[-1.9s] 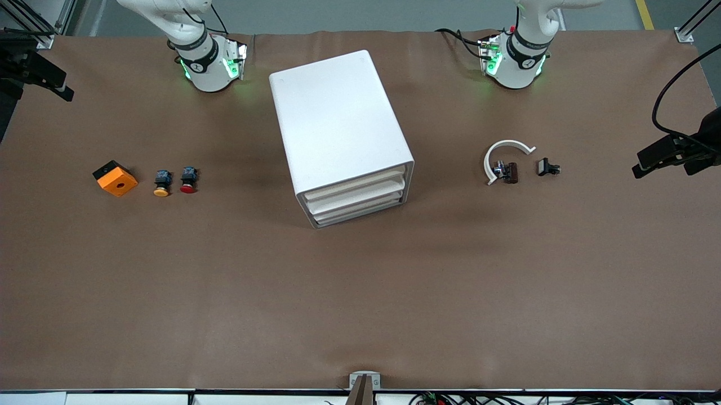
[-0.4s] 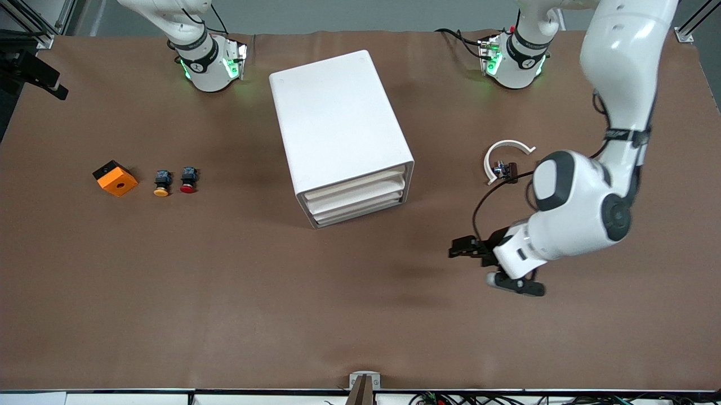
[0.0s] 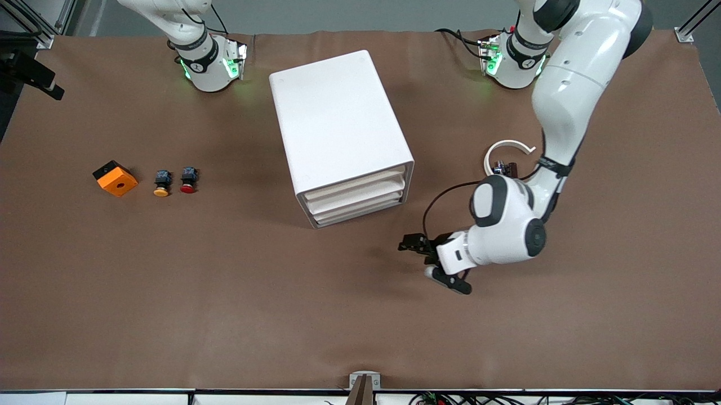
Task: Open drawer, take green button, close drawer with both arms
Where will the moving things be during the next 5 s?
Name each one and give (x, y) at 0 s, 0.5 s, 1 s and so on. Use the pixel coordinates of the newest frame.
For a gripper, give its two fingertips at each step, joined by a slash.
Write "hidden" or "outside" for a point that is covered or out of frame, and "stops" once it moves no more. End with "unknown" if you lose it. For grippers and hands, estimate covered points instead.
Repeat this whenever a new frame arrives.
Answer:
white drawer: (342, 162) (342, 162) (342, 162) (342, 162) (342, 162) (343, 162) (346, 171) (349, 180) (353, 192) (365, 217) (373, 234)
green push button: hidden hidden hidden hidden hidden hidden hidden hidden (352, 211) (363, 233) (370, 250)
robot's left gripper: (399, 247)/(423, 260) (375, 233)/(392, 250) (374, 206)/(383, 226) (385, 197)/(390, 218) (382, 195)/(385, 214) (378, 194)/(381, 208) (376, 195)/(376, 200) (381, 204)/(381, 207) (390, 232)/(391, 235) (402, 255)/(403, 258) (413, 275)/(416, 279)
robot's right gripper: (16, 90)/(61, 96) (16, 90)/(61, 96) (15, 90)/(61, 96) (15, 90)/(60, 96) (14, 90)/(60, 96) (14, 90)/(60, 96) (14, 90)/(60, 96) (14, 90)/(60, 96) (12, 91)/(57, 97) (3, 92)/(49, 99) (4, 103)/(50, 109)

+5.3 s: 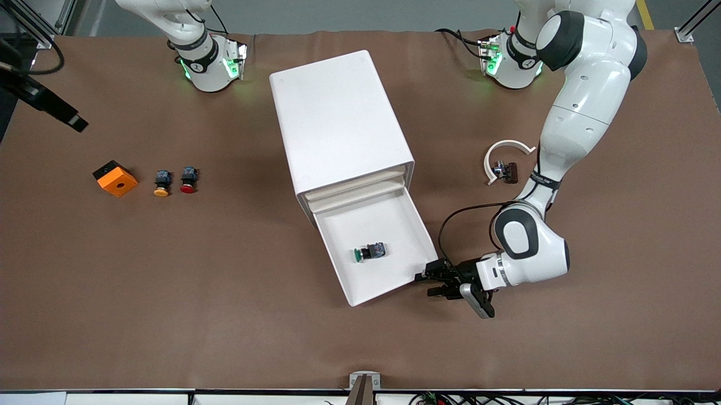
robot's left gripper: (415, 280)/(426, 293) (421, 285)/(438, 302) (461, 278)/(483, 295) (522, 264)/(553, 279) (582, 239)/(623, 250) (610, 207)/(657, 211) (616, 189)/(664, 192) stops
robot's right gripper: (50, 107)/(84, 128) (124, 126)/(137, 163) (154, 166)/(153, 210) (254, 193)/(248, 235) (306, 217)/(292, 255) (331, 227)/(315, 262) (352, 242)/(333, 274) (364, 250)/(344, 279) (375, 243)/(360, 273) (378, 232)/(373, 263) (376, 232)/(373, 263)

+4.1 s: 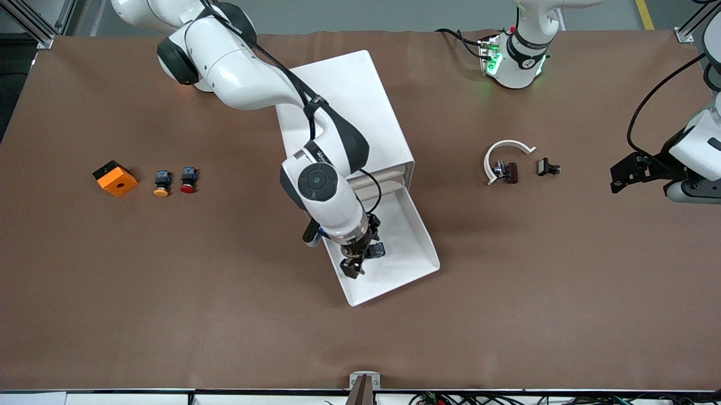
green push button: (370, 252) (370, 252) (370, 252) (370, 252) (370, 252) (371, 252) (371, 252) (364, 254) (355, 256) (321, 233) (284, 219)
robot's left gripper: (614, 189)/(662, 192) (616, 190)/(664, 192) (618, 190)/(667, 192) (618, 190)/(667, 192) (618, 190)/(667, 192) (619, 190)/(668, 192) (619, 190)/(668, 192) (620, 190)/(669, 192) (620, 190)/(669, 192) (616, 192)/(665, 194) (587, 191)/(634, 196)
robot's right gripper: (375, 241)/(362, 272) (378, 231)/(374, 263) (375, 232)/(373, 263) (375, 235)/(374, 266) (376, 239)/(376, 266) (377, 246)/(377, 260) (377, 247)/(377, 260) (376, 251)/(375, 265) (363, 248)/(360, 264) (325, 219)/(328, 236) (284, 200)/(299, 208)

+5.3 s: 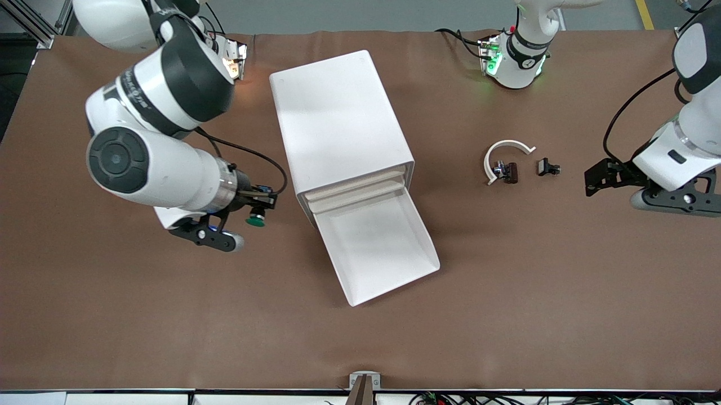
white drawer: (374, 235) (374, 235) (374, 235) (374, 235) (374, 235) (374, 235) (372, 234) (366, 226) (360, 215) (356, 201) (352, 186)
green push button: (258, 211) (243, 193) (228, 175) (228, 171) (224, 168) (212, 170) (217, 171) stops
robot's left gripper: (588, 193)/(634, 198) (536, 228)/(576, 236) (477, 268)/(512, 271) (456, 294)/(485, 287) (433, 296)/(444, 292) (425, 292)/(429, 291) (413, 287)/(417, 286) (403, 281)/(406, 280) (388, 271)/(392, 270) (377, 257)/(380, 256) (366, 242)/(370, 242)
robot's right gripper: (256, 196)/(272, 201) (227, 193)/(243, 194) (221, 167)/(235, 167) (222, 162)/(235, 162) (220, 161)/(232, 162) (206, 164)/(218, 165) (211, 165)/(223, 165) (213, 165)/(225, 165) (210, 167)/(225, 168) (202, 162)/(229, 166) (146, 147)/(183, 148)

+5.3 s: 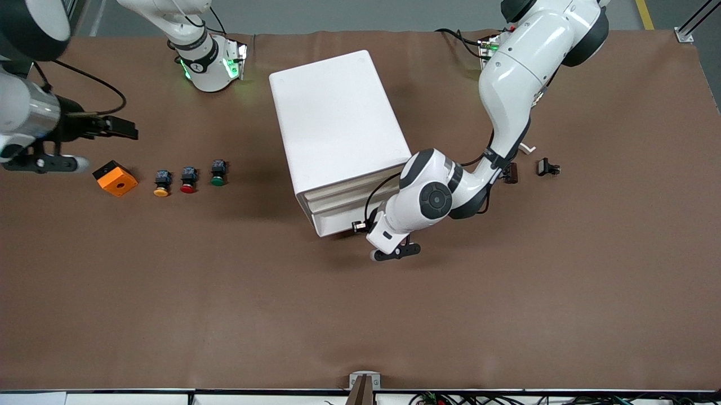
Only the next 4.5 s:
robot's left gripper: (359, 229)/(362, 229) (352, 215)/(358, 214) (346, 212)/(360, 211) (391, 246)/(422, 242) (497, 234)/(534, 230) (604, 196)/(648, 194) (652, 162)/(703, 162) (646, 162)/(697, 163) (641, 164)/(693, 165) (635, 151)/(681, 151)
robot's right gripper: (95, 135)/(136, 135) (46, 127)/(94, 130) (44, 107)/(92, 115) (29, 81)/(79, 90) (31, 77)/(77, 85) (41, 89)/(89, 93) (23, 96)/(74, 95) (16, 96)/(66, 96) stops

